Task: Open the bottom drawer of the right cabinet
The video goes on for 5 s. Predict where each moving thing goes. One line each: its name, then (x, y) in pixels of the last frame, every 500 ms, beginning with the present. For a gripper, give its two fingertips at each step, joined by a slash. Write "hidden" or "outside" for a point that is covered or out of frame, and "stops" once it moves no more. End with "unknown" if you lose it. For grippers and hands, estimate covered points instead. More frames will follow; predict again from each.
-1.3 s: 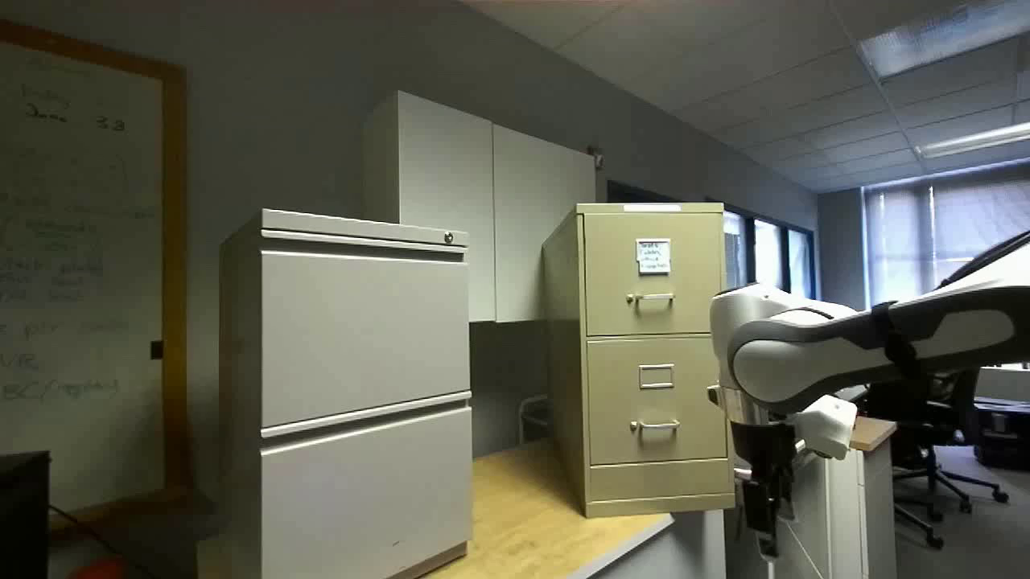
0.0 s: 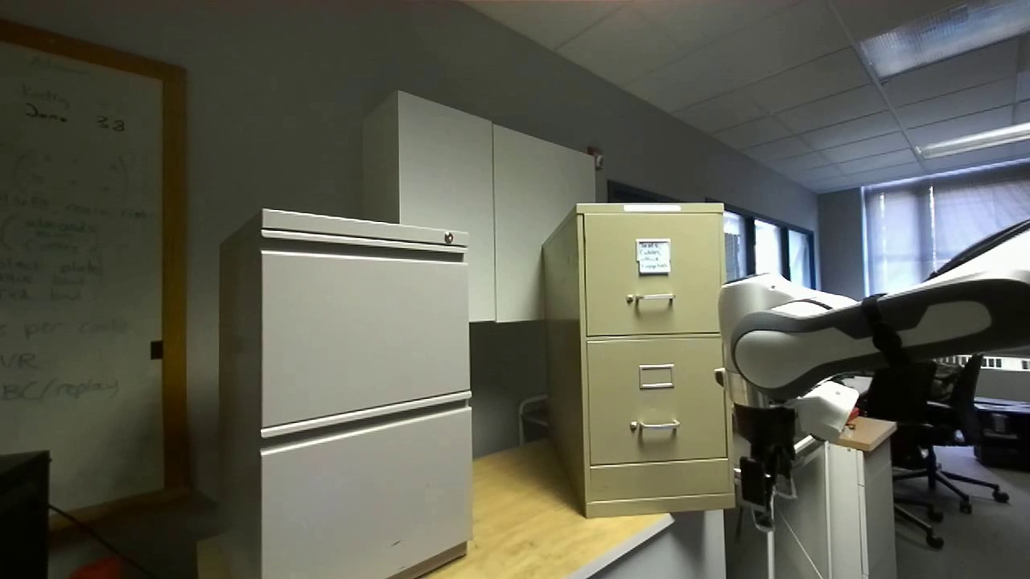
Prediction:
gripper: (785, 493)/(766, 523) (760, 438)/(734, 457) (733, 421)/(702, 430) (714, 403)/(683, 408) (714, 415)/(682, 418) (724, 472)/(685, 463) (730, 489)/(691, 467) (740, 459)/(705, 431) (714, 426)/(686, 398) (681, 455)/(658, 425) (671, 452)/(655, 428)

